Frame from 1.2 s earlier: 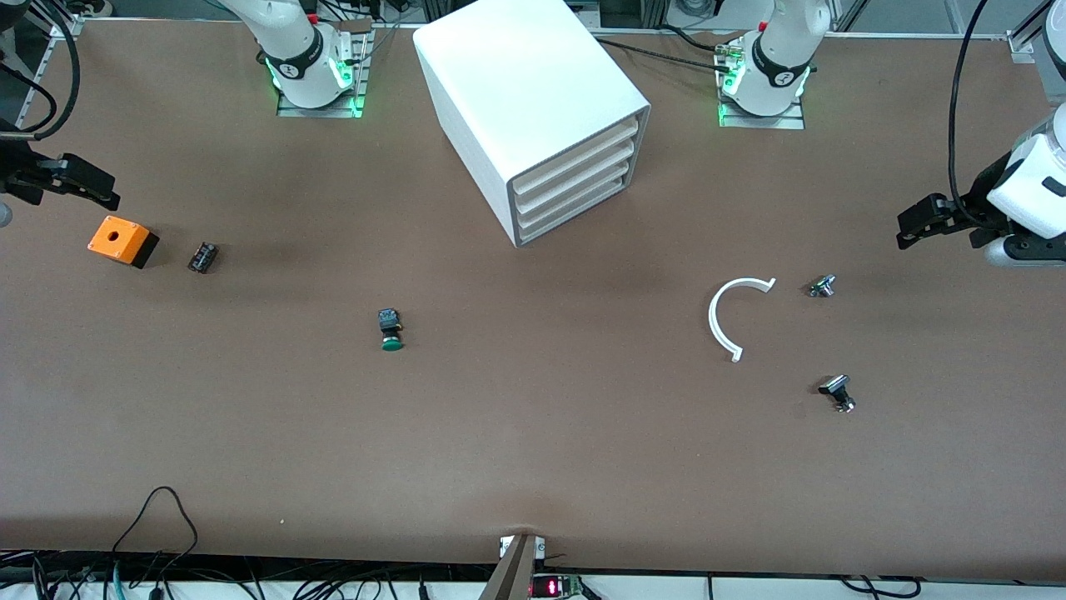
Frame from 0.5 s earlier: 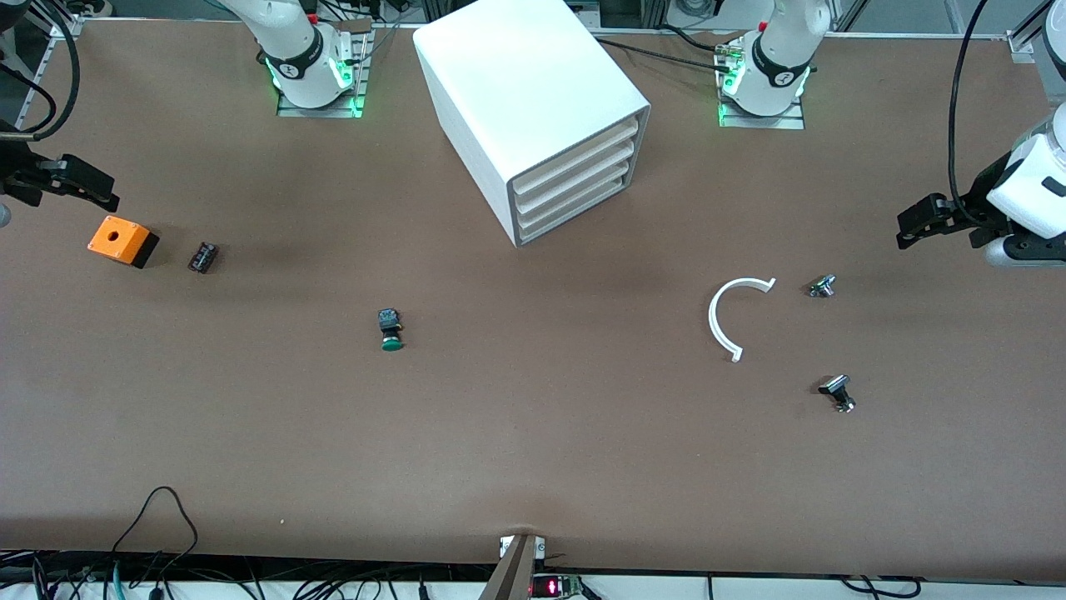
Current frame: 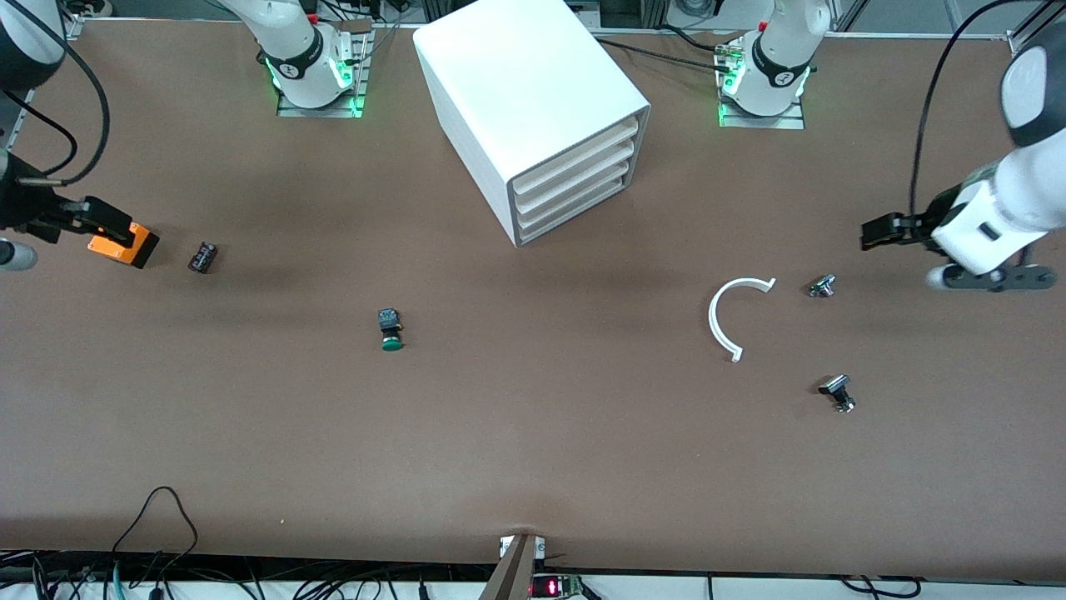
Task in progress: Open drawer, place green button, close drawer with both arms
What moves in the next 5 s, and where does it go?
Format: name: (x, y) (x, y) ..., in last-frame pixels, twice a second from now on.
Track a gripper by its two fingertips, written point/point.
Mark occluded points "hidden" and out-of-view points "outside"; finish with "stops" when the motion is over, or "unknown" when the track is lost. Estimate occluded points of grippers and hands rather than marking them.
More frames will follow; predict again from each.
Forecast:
green push button: (390, 330) (390, 330) (390, 330) (390, 330) (390, 330) (389, 333) (387, 341) (434, 330) (527, 292) (577, 260) (589, 238)
white drawer: (543, 167) (543, 167) (543, 167) (543, 167) (544, 167) (554, 180) (581, 211) (595, 227) stops
robot's left gripper: (863, 244)/(922, 244) (709, 245)/(744, 243) (591, 226)/(621, 227) (565, 206)/(591, 208) (562, 196)/(578, 197) (581, 225)/(591, 226) (613, 262)/(624, 264) (697, 314)/(733, 328) (827, 284)/(878, 305) (909, 235)/(978, 237) (918, 242)/(985, 241)
robot's right gripper: (60, 237)/(129, 242) (149, 279)/(212, 276) (251, 304)/(306, 294) (316, 330)/(364, 320) (371, 334)/(412, 320) (374, 336)/(407, 324) (379, 337)/(397, 331) (401, 349)/(420, 336) (534, 296)/(542, 276) (573, 266)/(570, 248) (587, 241)/(581, 225)

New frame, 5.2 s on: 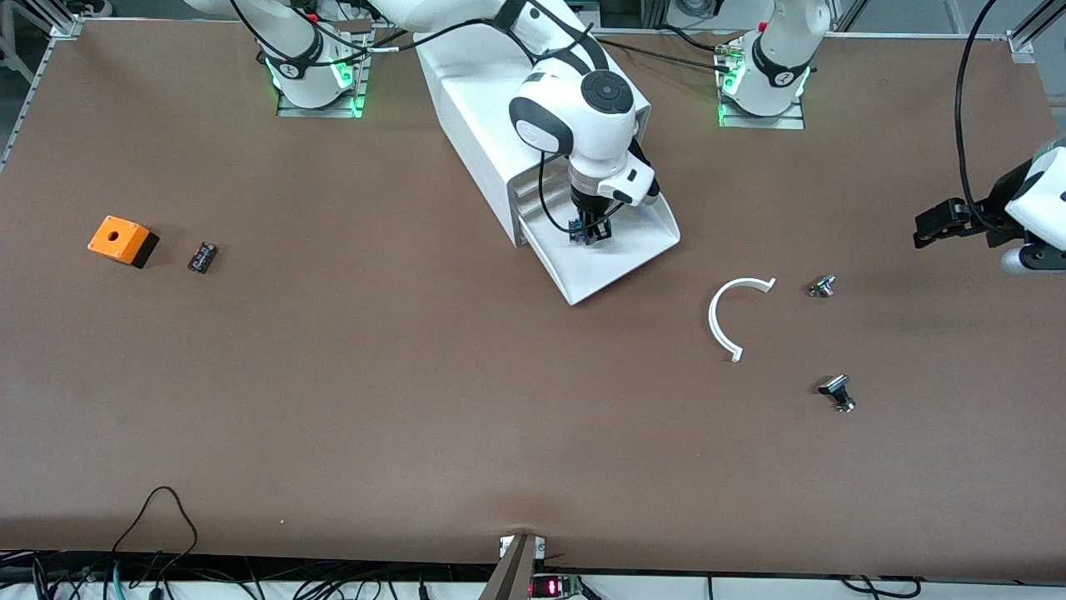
white drawer: (595, 227) (595, 227) (595, 227) (595, 227) (595, 227) (594, 226) (570, 198) (545, 169) stops
robot's left gripper: (918, 242)/(985, 241) (918, 242)/(985, 241) (910, 248)/(976, 248) (856, 280)/(912, 276) (708, 331)/(746, 313) (648, 307)/(683, 289) (602, 249)/(640, 239) (588, 199)/(628, 194) (597, 217)/(637, 211) (715, 301)/(751, 284) (871, 250)/(923, 237)
robot's right gripper: (590, 243)/(584, 227) (596, 243)/(588, 219) (602, 256)/(603, 217) (525, 306)/(547, 264) (346, 337)/(399, 314) (212, 306)/(278, 309) (117, 279)/(173, 294) (93, 266)/(157, 263) (97, 239)/(158, 247) (87, 228)/(149, 232) (94, 210)/(155, 213)

